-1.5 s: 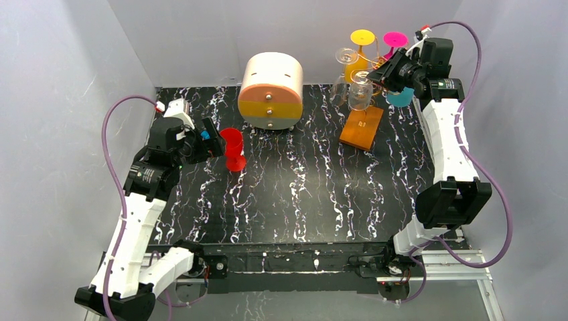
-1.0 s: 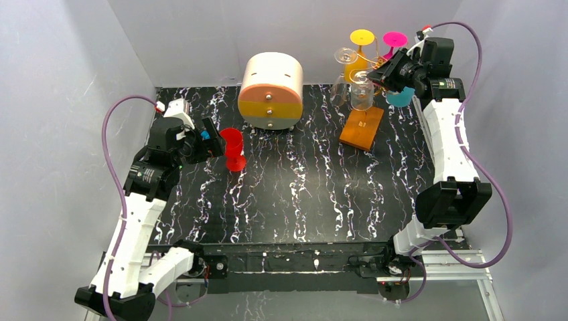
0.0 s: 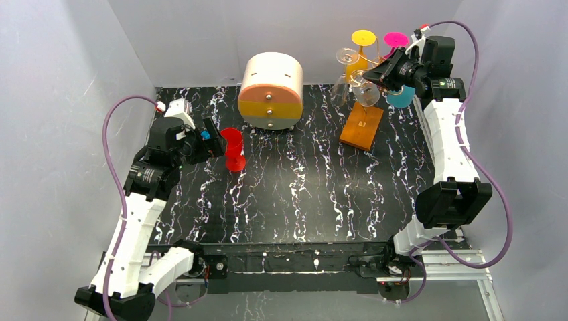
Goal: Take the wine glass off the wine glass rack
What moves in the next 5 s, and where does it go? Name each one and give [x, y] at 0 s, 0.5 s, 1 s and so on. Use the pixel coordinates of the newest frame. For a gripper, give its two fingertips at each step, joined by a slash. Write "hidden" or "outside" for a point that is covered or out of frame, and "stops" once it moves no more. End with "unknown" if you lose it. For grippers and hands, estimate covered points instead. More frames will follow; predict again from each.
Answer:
robot's left gripper: [198, 148]/[225, 140] [198, 148]/[225, 140] [198, 147]/[225, 140] [198, 147]/[225, 140] [198, 147]/[225, 140] [198, 147]/[225, 140] [198, 147]/[225, 140] [198, 147]/[225, 140] [198, 147]/[225, 140] [200, 147]/[227, 140] [219, 141]/[243, 136]
robot's right gripper: [364, 75]/[364, 76] [363, 75]/[363, 75] [361, 74]/[362, 75] [362, 75]/[363, 77] [362, 74]/[363, 74] [362, 72]/[363, 72] [368, 68]/[368, 69] [372, 70]/[372, 71] [377, 73]/[377, 73] [376, 78]/[377, 78] [373, 85]/[373, 86]

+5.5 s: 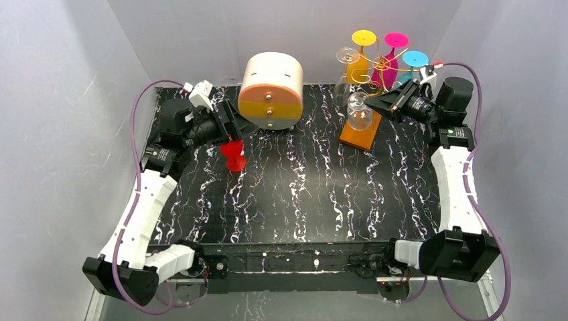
clear wine glass: [359, 112] [330, 135] [319, 141] [309, 147] [307, 151] [302, 155] [301, 155] [301, 152] stops
robot's left gripper: [239, 131]/[258, 126] [285, 140]/[301, 139] [299, 141]/[308, 141] [306, 146]/[307, 145] [305, 147]/[306, 147] [304, 147]/[305, 147] [302, 148]/[304, 148] [298, 156]/[302, 156] [301, 153]/[305, 153] stops
robot's right gripper: [366, 100]/[366, 100] [335, 125]/[335, 125] [315, 138]/[315, 138] [312, 141]/[312, 141] [311, 143]/[311, 143] [306, 152]/[307, 152] stops

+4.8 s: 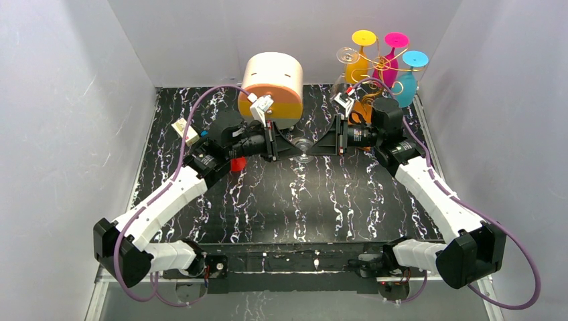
clear wine glass: [303, 150] [303, 150] [302, 148] [300, 146] [298, 145] [298, 146] [299, 148] [303, 153] [304, 159] [303, 166] [302, 169]
robot's left gripper: [301, 151]/[302, 151] [301, 152]/[301, 152] [300, 150]/[301, 151] [300, 149]/[300, 149] [299, 147]/[299, 147] [298, 145]/[298, 145] [297, 144]/[298, 144] [285, 142]/[300, 145] [273, 140]/[295, 143] [271, 143]/[293, 142] [281, 137]/[294, 133]
robot's right gripper: [305, 151]/[306, 151] [305, 155]/[306, 155] [305, 154]/[306, 154] [305, 154]/[306, 154] [303, 153]/[304, 154] [300, 152]/[300, 153] [300, 152]/[300, 152] [302, 159]/[302, 159] [309, 179]/[309, 179] [311, 188]/[311, 188] [311, 188]/[311, 188]

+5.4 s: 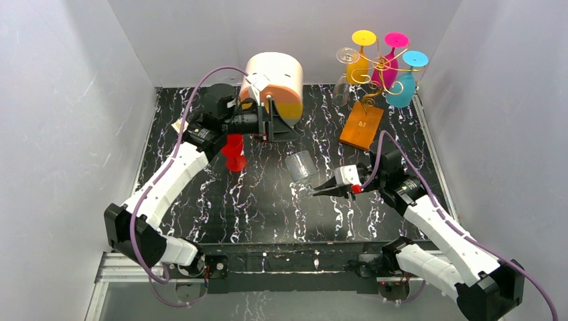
clear wine glass: [302, 171] [302, 173] [299, 176] [299, 178] [300, 180] [298, 181] [295, 177] [280, 168] [264, 158] [262, 153] [256, 154]
robot's left gripper: [292, 137]/[301, 138] [299, 158]/[306, 162] [301, 164]/[303, 167] [301, 168]/[303, 171] [303, 173]/[303, 175] [301, 175]/[301, 176] [300, 175]/[301, 176] [284, 162]/[286, 163] [272, 151]/[274, 152] [270, 145]/[272, 146] [265, 149]/[267, 149]
robot's right gripper: [311, 192]/[311, 192] [311, 194]/[311, 194] [310, 195]/[310, 195] [310, 197]/[310, 197] [310, 196]/[310, 196] [309, 192]/[309, 192] [312, 193]/[310, 182] [314, 189]/[314, 174] [320, 176]/[329, 157] [329, 159]/[344, 153] [331, 160]/[345, 156]

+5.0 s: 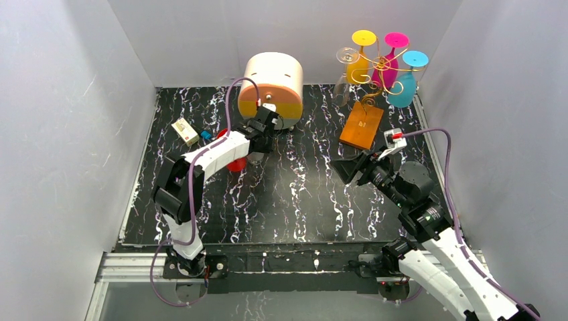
robot's left gripper: [262, 147]/[264, 148] [260, 145]/[262, 145] [262, 145]/[264, 145] [265, 145]/[267, 146] [258, 142]/[275, 145] [254, 122]/[280, 125] [240, 128]/[268, 131] [235, 131]/[263, 134] stops
robot's right gripper: [331, 160]/[346, 157] [335, 158]/[353, 156] [336, 160]/[355, 158] [337, 159]/[355, 158] [336, 146]/[357, 145] [336, 117]/[361, 116] [389, 61]/[412, 69] [419, 59]/[439, 72] [413, 62]/[432, 74] [418, 56]/[433, 66] [414, 53]/[425, 60]

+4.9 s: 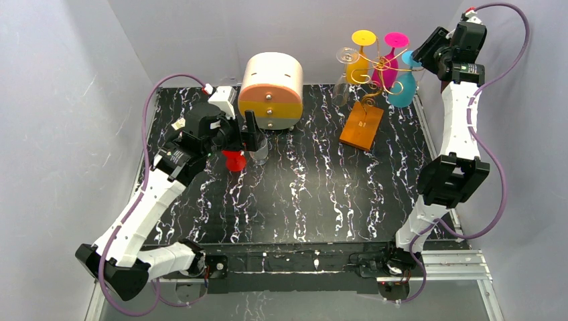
blue wine glass: [406, 81] [407, 82] [426, 78] [425, 80] [426, 81] [426, 82] [419, 81] [415, 76] [420, 69] [425, 65] [429, 61]
robot's right gripper: [414, 53]/[425, 60] [420, 57]/[424, 60] [419, 61]/[419, 61] [418, 61]/[418, 61] [423, 61]/[423, 61] [424, 62]/[424, 62] [418, 62]/[418, 62] [412, 57]/[412, 57] [413, 50]/[413, 50] [419, 46]/[419, 46] [425, 43]/[425, 43]

